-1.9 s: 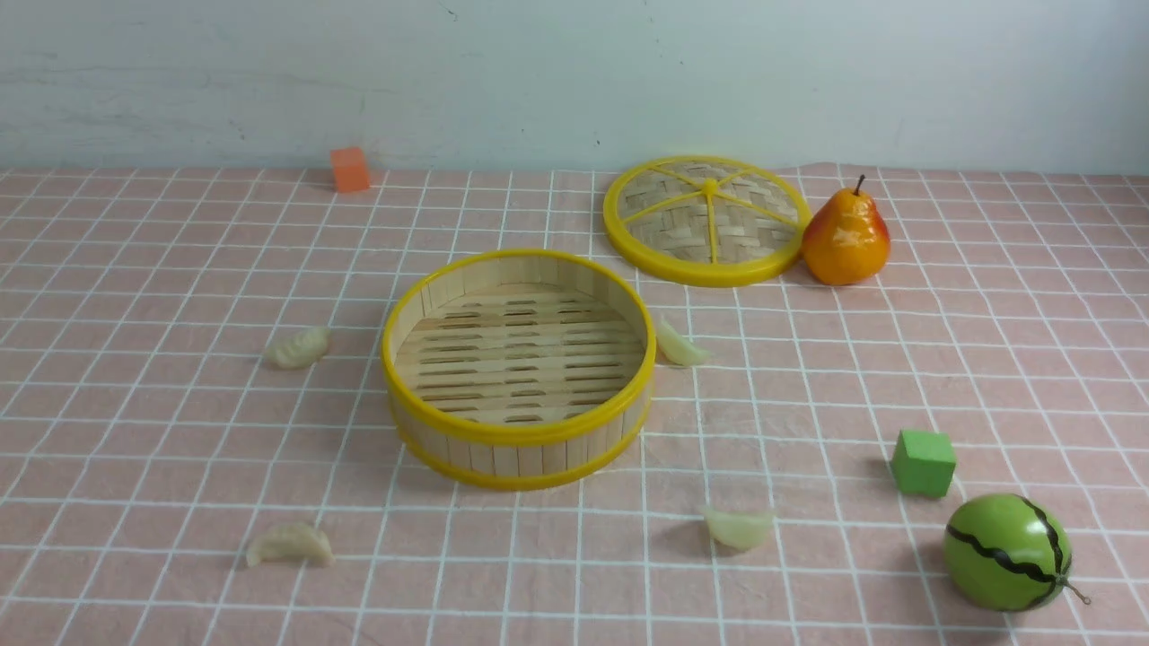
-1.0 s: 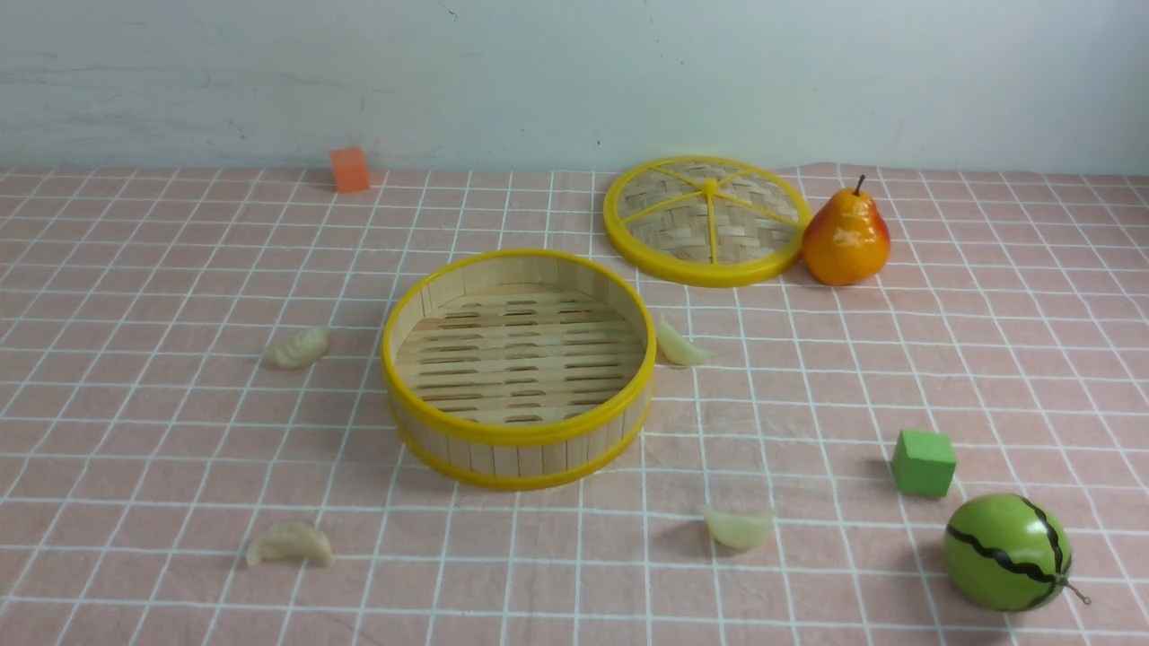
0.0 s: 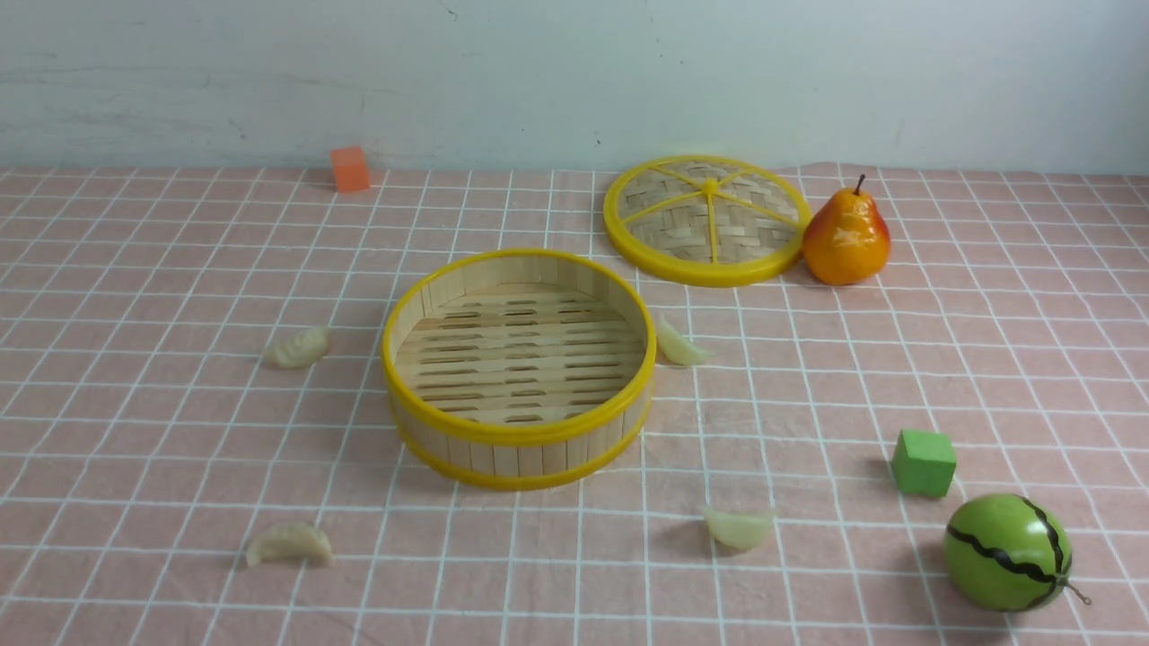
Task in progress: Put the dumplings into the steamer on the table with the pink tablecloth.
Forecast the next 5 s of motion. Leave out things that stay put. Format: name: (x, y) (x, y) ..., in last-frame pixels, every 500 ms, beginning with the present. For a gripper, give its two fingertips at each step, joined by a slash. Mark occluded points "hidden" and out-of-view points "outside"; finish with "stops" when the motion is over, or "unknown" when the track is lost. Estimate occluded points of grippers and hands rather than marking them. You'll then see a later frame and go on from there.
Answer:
pale dumpling: (298, 348) (298, 348) (296, 349) (289, 354) (333, 352) (413, 345) (446, 341) stops
pale green dumpling: (677, 343) (677, 343) (677, 343) (677, 343) (677, 343) (677, 343) (677, 343) (677, 343) hidden hidden (574, 348)
robot's left gripper: outside (17, 174)/(17, 174) (241, 338)/(241, 338) (276, 326)/(326, 342) (305, 310)/(327, 313) (460, 308)/(482, 309) (415, 191)/(463, 191) (349, 127)/(388, 128) (193, 291)/(239, 296) (195, 468)/(239, 477) (251, 480)/(292, 492)
robot's right gripper: outside outside (999, 526)/(1002, 525) (956, 540)/(958, 539) (953, 536)/(955, 535) (948, 538)/(951, 537) (821, 399)/(853, 386) (679, 347)/(712, 324) (674, 350)/(695, 334) (573, 288)/(597, 274) (534, 357)/(574, 332)

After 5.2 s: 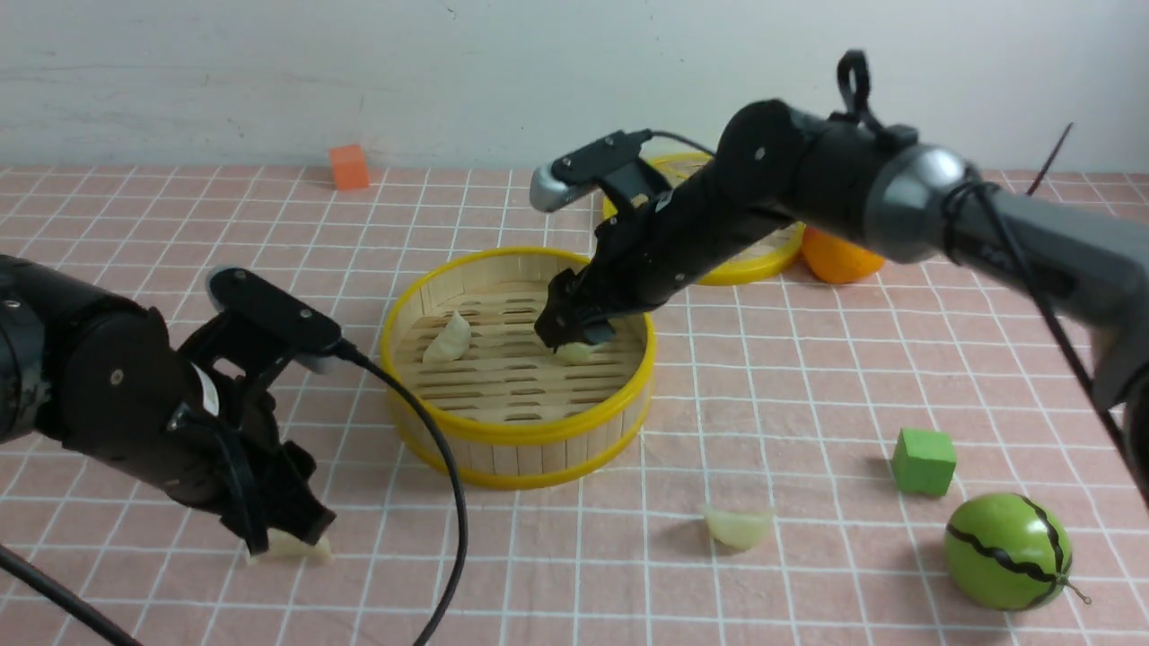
pale dumpling: (289, 545) hidden (345, 413) hidden (467, 415) stops
pale green dumpling: (738, 528) (738, 528) (738, 528) (738, 528) (738, 528) (758, 524) (654, 453) (569, 396) (560, 392) stops
robot's left gripper: (253, 475)/(296, 506) (310, 518)/(329, 544) (400, 313)/(422, 319) (446, 382)/(486, 397) (315, 184)/(358, 193) outside/(13, 456) (21, 621)/(54, 625) (44, 606)/(79, 611) stops
robot's right gripper: (543, 336)/(593, 303) (627, 252)/(680, 222) (735, 249)/(789, 219) (756, 369)/(805, 336) (704, 484)/(741, 450) (731, 534)/(750, 513) (565, 301)/(587, 283) (539, 380)/(589, 345) outside (1113, 281)/(1114, 281) (994, 632)/(996, 630)

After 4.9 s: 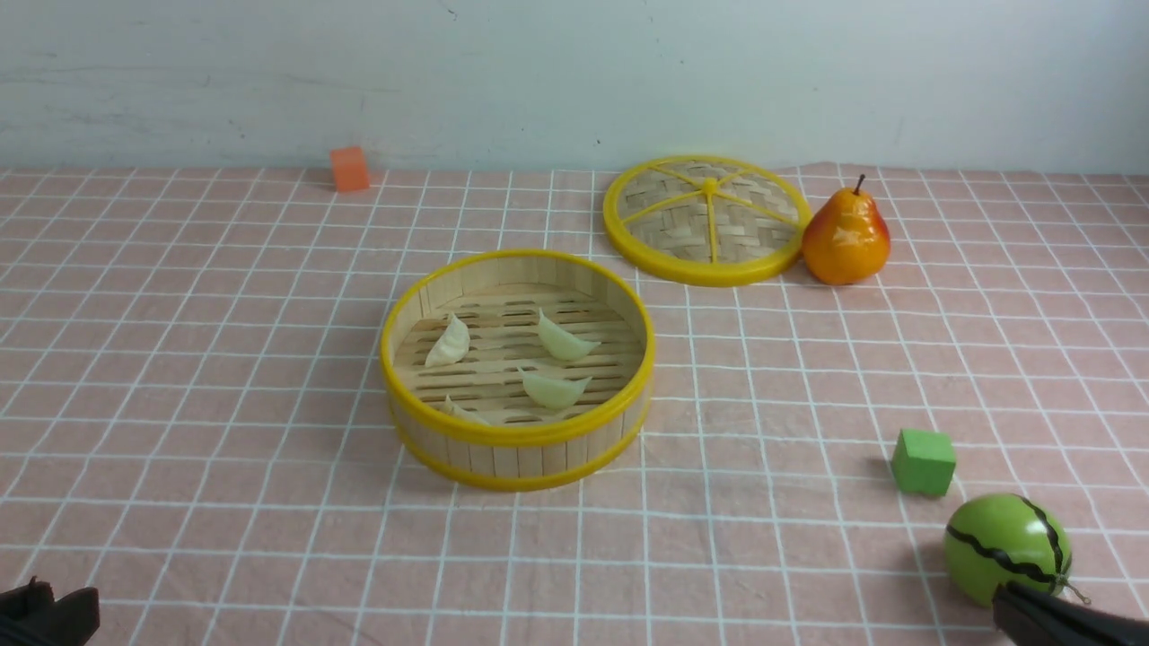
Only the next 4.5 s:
robot's left gripper: (40, 605)/(83, 612) (37, 608)/(84, 615) (33, 611)/(83, 619) (32, 612)/(83, 619) outside outside outside stops
robot's right gripper: (1000, 602)/(1001, 601) (1143, 588)/(1145, 587) outside outside stops

